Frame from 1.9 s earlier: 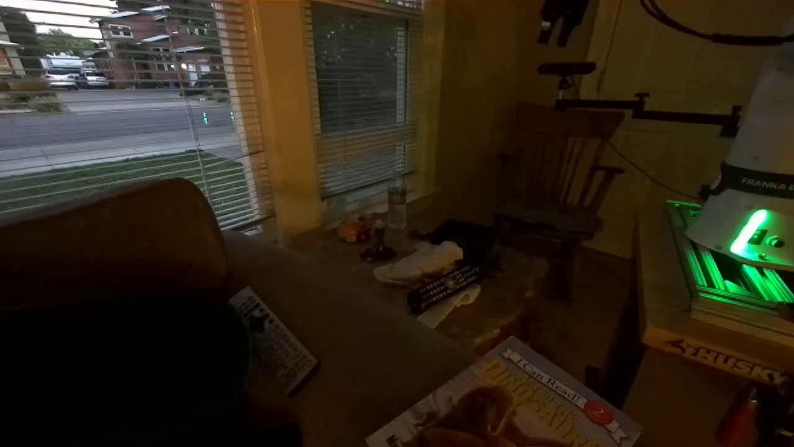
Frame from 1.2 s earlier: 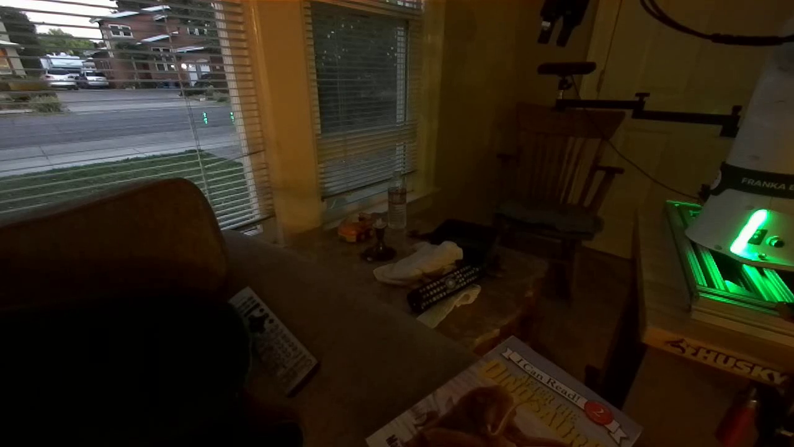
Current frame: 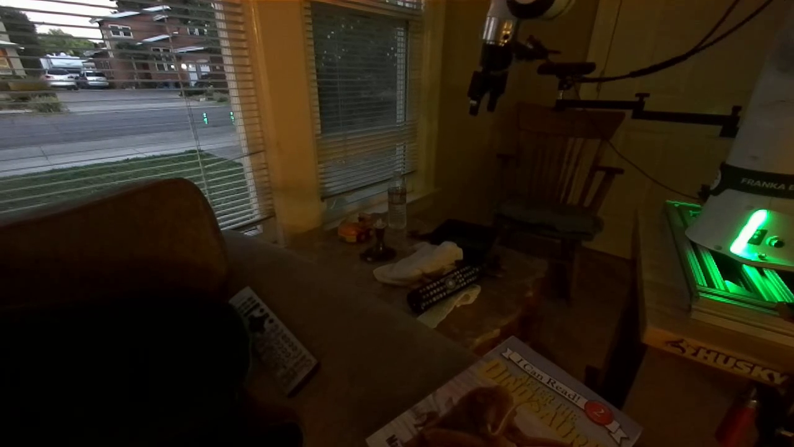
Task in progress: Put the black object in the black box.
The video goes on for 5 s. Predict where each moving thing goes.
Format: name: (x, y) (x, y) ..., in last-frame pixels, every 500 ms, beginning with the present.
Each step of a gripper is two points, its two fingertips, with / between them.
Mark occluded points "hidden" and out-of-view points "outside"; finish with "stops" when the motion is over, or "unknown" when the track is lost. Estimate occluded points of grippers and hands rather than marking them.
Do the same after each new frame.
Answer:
gripper: (489, 111)/(474, 114) (460, 121)/(444, 125) (459, 125)/(443, 129) (446, 152)/(431, 158) (439, 162)/(425, 167) (442, 178)/(432, 183) (431, 190)/(423, 199) (431, 207)/(424, 217) (431, 213)/(424, 222) (429, 212)/(422, 222) (421, 218)/(414, 229)

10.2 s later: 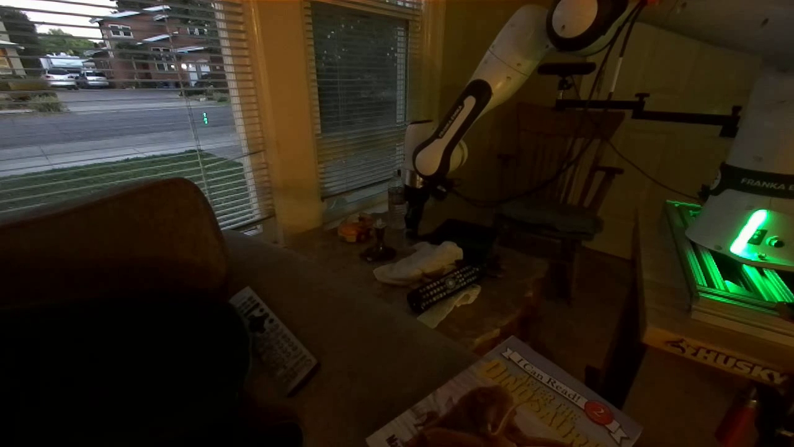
small black object: (413, 236) (413, 236) (408, 231) (415, 213) (442, 203) (464, 208) (466, 221) (459, 231) (452, 238) stops
gripper: (414, 234)/(412, 237) (413, 235)/(412, 236) (407, 229)/(406, 230) (414, 215)/(413, 215) (442, 202)/(442, 202) (466, 207)/(466, 208) (468, 221)/(467, 222) (460, 231)/(460, 232) (454, 238)/(453, 240) (445, 235)/(444, 240) (439, 217)/(435, 227)

